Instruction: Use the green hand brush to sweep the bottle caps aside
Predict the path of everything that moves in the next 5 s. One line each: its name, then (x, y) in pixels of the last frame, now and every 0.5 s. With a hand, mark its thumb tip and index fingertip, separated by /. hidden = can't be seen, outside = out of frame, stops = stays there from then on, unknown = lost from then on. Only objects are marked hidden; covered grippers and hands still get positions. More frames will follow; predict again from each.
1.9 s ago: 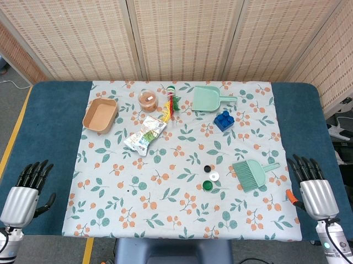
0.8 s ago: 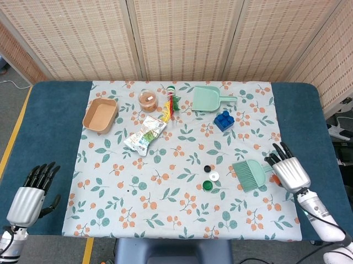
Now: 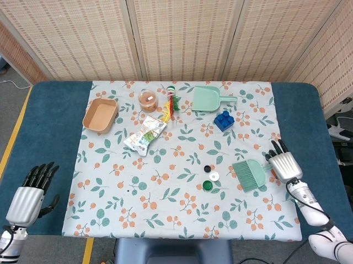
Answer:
green hand brush: (253, 174) (253, 174) (253, 175) (253, 175) (252, 174) (248, 170) (230, 175) (210, 184) (208, 183) (211, 178) (220, 171)
left robot hand: (58, 195)/(58, 166) (58, 196)/(58, 167) (57, 196)/(58, 167) (57, 196)/(58, 167) (56, 196)/(57, 167) (58, 197)/(60, 167) (61, 198)/(64, 169) stops
right robot hand: (272, 170)/(266, 156) (272, 172)/(266, 158) (271, 172)/(266, 159) (271, 173)/(265, 160) (270, 173)/(265, 160) (268, 168)/(262, 156) (249, 169)/(241, 159) (225, 175)/(210, 169) (223, 173)/(205, 170) (227, 167)/(218, 163) (235, 159)/(234, 154)

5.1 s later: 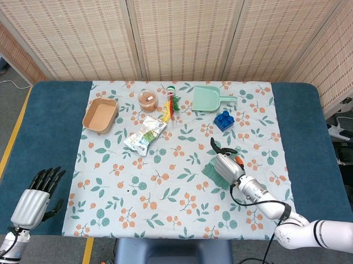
green hand brush: (222, 169) (236, 156) (252, 143) (253, 137) (235, 144) (228, 149) (242, 143) (260, 135) (251, 142) (220, 178) (222, 180)
black bottle cap: hidden (218, 153) (220, 151) (220, 151) (220, 151) hidden hidden hidden hidden (251, 130) (251, 130)
white bottle cap: hidden hidden hidden (244, 141) hidden (244, 141) hidden hidden hidden (259, 135) (259, 135)
green bottle cap: hidden hidden hidden (251, 148) hidden (251, 148) hidden hidden hidden (265, 142) (265, 142)
right robot hand: (237, 157)/(236, 152) (253, 146)/(252, 142) (265, 135)/(263, 130) (269, 130)/(268, 125) (255, 137)/(256, 130) (245, 140)/(245, 134) (259, 135)/(258, 131) (278, 129)/(278, 125) (272, 139)/(275, 132) (238, 178)/(232, 167) (238, 182)/(233, 168)

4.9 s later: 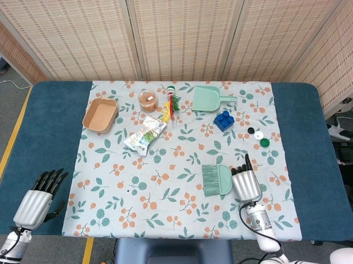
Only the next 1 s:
left robot hand: (63, 202)/(67, 173) (63, 202)/(67, 173) (60, 199)/(59, 169)
right robot hand: (237, 181)/(233, 170) (239, 185)/(234, 162) (289, 195)/(294, 165)

